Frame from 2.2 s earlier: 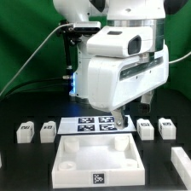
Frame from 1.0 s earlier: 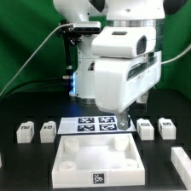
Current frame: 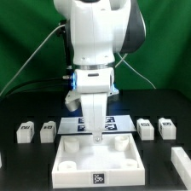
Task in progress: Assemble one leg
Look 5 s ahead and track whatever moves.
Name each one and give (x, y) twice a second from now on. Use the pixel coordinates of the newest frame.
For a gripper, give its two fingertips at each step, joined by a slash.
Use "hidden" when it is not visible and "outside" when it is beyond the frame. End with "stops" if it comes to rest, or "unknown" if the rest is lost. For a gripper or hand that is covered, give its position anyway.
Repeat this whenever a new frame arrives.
white square tabletop: (98, 161) (98, 161) (96, 161) (95, 161) (103, 163) (124, 170) (136, 174) stops
gripper: (97, 141)/(98, 129) (97, 144)/(98, 135) (97, 140)/(97, 139) (97, 140)/(97, 139) (107, 142)/(107, 141) (129, 150)/(129, 149) (133, 151)/(133, 150) (133, 156)/(131, 146) (133, 159)/(130, 144) (133, 158)/(130, 144) (141, 134)/(147, 123)

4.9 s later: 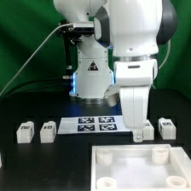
white table leg with tags: (167, 129) (167, 129) (167, 129) (167, 129) (167, 129) (167, 129) (167, 129) (169, 129) (171, 128) (171, 128) (169, 118)
gripper: (139, 137)/(142, 125) (156, 129)/(176, 120) (157, 128)/(186, 123) (163, 125)/outside (161, 120)/(189, 118) (161, 124)/(189, 122) (161, 128)/(187, 126) (163, 129)/(183, 128) (167, 129)/(179, 128) (167, 129)/(179, 128) (162, 107)/(175, 105)

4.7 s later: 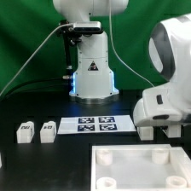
white table leg with tags: (171, 127) (167, 111) (159, 101) (156, 98) (158, 109) (171, 124) (175, 141) (179, 154) (177, 160) (175, 161) (174, 161)
gripper: (167, 126)/(178, 125) (159, 97)/(172, 95) (154, 98)/(168, 96) (147, 87)/(164, 85) (147, 100)/(163, 98) (163, 113)/(181, 111) (163, 132)/(181, 129) (168, 146)/(187, 143) (167, 151)/(185, 148) (165, 152)/(183, 150) (155, 155)/outside

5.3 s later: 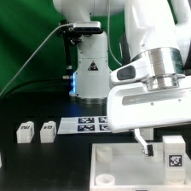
white table leg with tags: (174, 161) (174, 161) (172, 161) (170, 161) (168, 161) (174, 161) (178, 161) (178, 161) (178, 162) stops
gripper: (154, 155)/outside (154, 155)/outside (157, 140)/outside (140, 151)/(180, 145) (155, 155)/outside (168, 156)/outside (168, 156)/(188, 155) (173, 154)/(189, 162) (176, 154)/(186, 163) (167, 152)/outside (159, 155)/outside

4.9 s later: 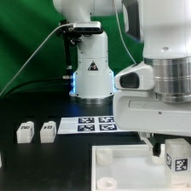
gripper: (161, 155)/outside (158, 157)/outside (169, 154)/(188, 156) (172, 153)/(181, 161) (168, 152)/(187, 166) (158, 155)/outside (160, 157)/outside (168, 156)/(188, 157) (169, 153)/(181, 160) (172, 151)/(178, 160) (164, 151)/outside

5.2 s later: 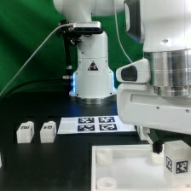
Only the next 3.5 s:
white square tabletop: (136, 174) (136, 174) (135, 174) (136, 174) (136, 173) (136, 172) (136, 170) (136, 174)
gripper: (161, 153)/outside (158, 159)/outside (165, 160)/(188, 156) (166, 158)/(186, 160) (167, 154)/(178, 162) (173, 152)/(175, 161) (175, 151)/(173, 160) (177, 147)/(174, 164)

